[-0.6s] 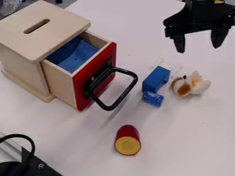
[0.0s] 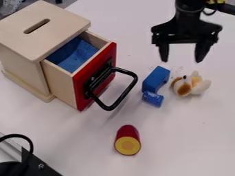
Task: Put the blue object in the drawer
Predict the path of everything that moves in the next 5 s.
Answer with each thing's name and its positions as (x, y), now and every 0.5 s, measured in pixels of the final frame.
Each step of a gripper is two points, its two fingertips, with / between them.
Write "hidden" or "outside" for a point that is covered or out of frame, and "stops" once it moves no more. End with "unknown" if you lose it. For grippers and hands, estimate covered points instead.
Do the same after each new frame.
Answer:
blue arch block: (156, 80) (157, 80) (158, 80) (158, 80) (153, 73) (147, 63) (132, 57) (104, 55) (76, 54) (79, 51) (78, 50)
small blue cylinder: (153, 99) (153, 99) (153, 99) (153, 99) (151, 102) (148, 107) (148, 108) (150, 104) (152, 101) (153, 98) (153, 99)
black robot gripper: (164, 61)/(199, 62) (159, 67)/(190, 69) (154, 73)/(182, 76) (149, 79)/(174, 83) (143, 73)/(167, 77) (137, 63)/(160, 67) (122, 55)/(144, 60) (94, 53)/(117, 59) (66, 50)/(90, 57) (71, 50)/(93, 55) (70, 49)/(92, 55)

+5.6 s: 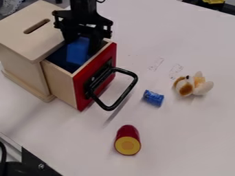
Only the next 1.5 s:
blue arch block: (79, 50) (82, 51) (82, 54) (83, 55)
black robot gripper: (71, 49)/(93, 54) (70, 47)/(94, 54) (69, 38)/(97, 43) (68, 29)/(99, 32)

